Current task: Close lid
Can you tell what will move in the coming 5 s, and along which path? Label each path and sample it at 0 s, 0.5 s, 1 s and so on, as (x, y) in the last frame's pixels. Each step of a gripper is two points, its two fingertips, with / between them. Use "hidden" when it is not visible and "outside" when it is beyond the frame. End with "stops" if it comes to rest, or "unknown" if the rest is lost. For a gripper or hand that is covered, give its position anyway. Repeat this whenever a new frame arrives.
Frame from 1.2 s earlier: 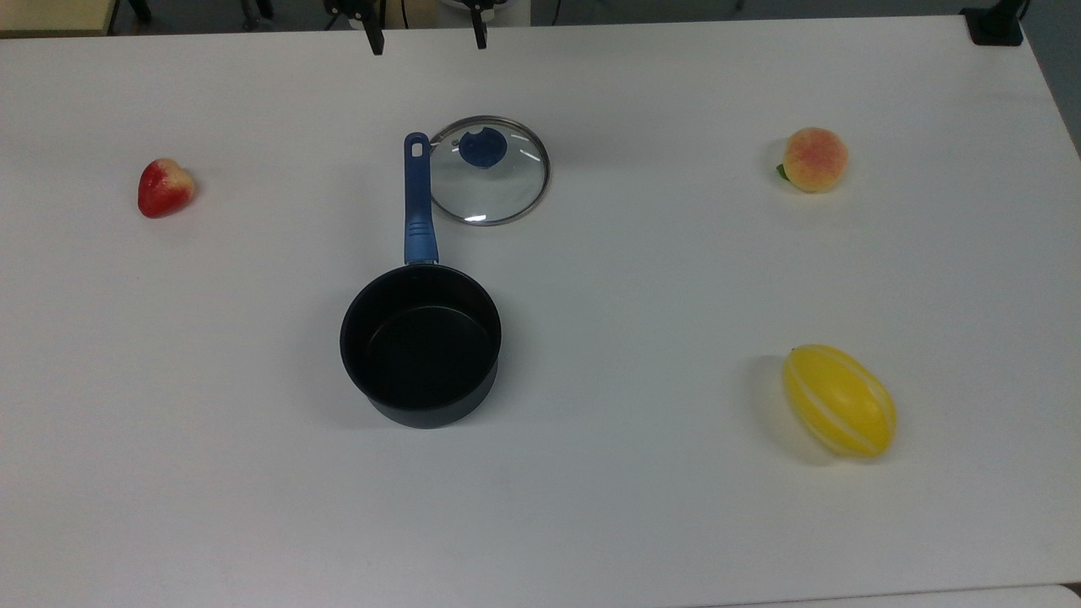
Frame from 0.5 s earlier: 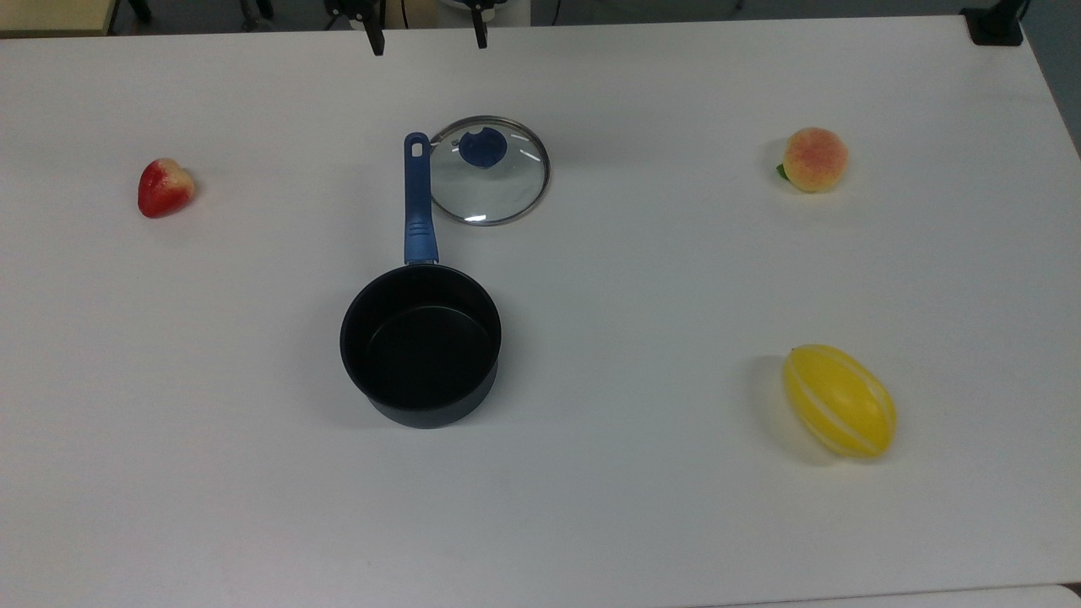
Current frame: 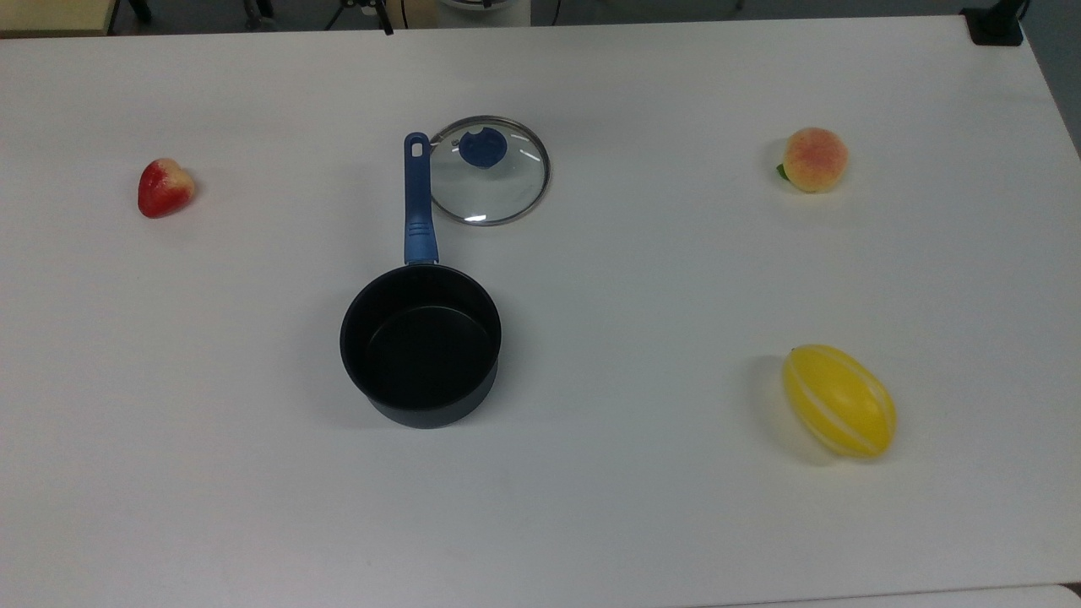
glass lid with blue knob: (488, 169) (488, 169) (488, 169) (488, 169) (488, 169) (488, 169) (488, 169) (494, 156) (511, 128) (528, 107) (507, 138)
gripper: (393, 26)/(481, 2) (415, 24)/outside (443, 59)/(515, 42) (450, 112)/(520, 105) (459, 134)/(528, 130) (453, 149)/(515, 147) (459, 154)/(505, 152) (462, 142)/(508, 140) (482, 106)/(532, 103) (504, 81)/(558, 75) (470, 103)/(532, 98)

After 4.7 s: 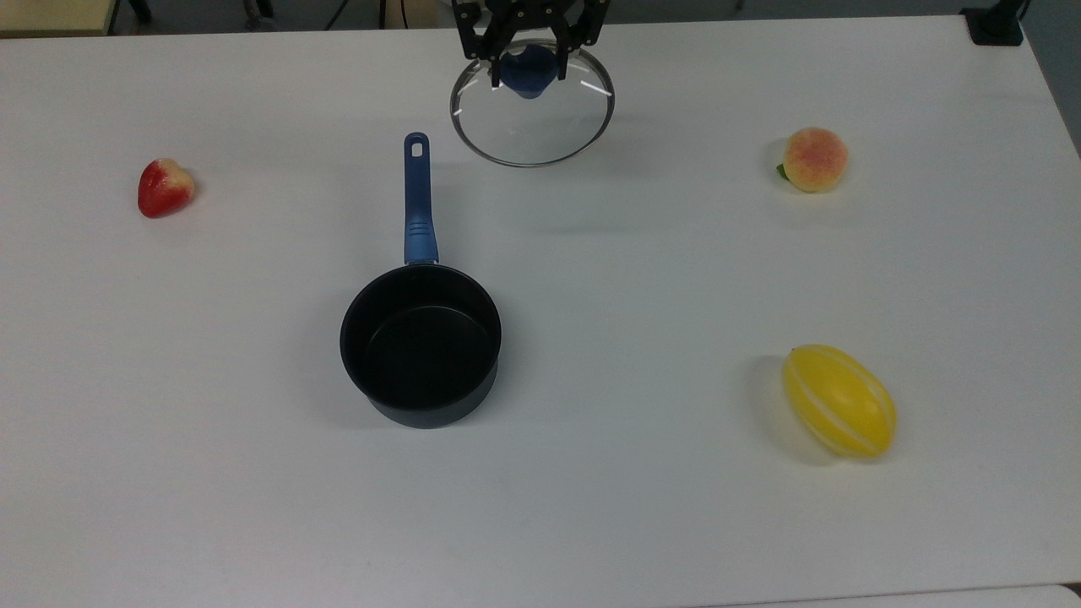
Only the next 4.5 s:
glass lid with blue knob: (532, 103) (484, 171) (448, 254) (438, 303) (433, 321) (428, 333) stops
gripper: (498, 80)/(556, 74) (443, 143)/(507, 140) (405, 225)/(468, 225) (398, 280)/(458, 281) (396, 294)/(456, 296) (391, 308)/(450, 310) (390, 310)/(448, 312) (367, 305)/(452, 309) (349, 256)/(439, 263) (370, 90)/(465, 98)

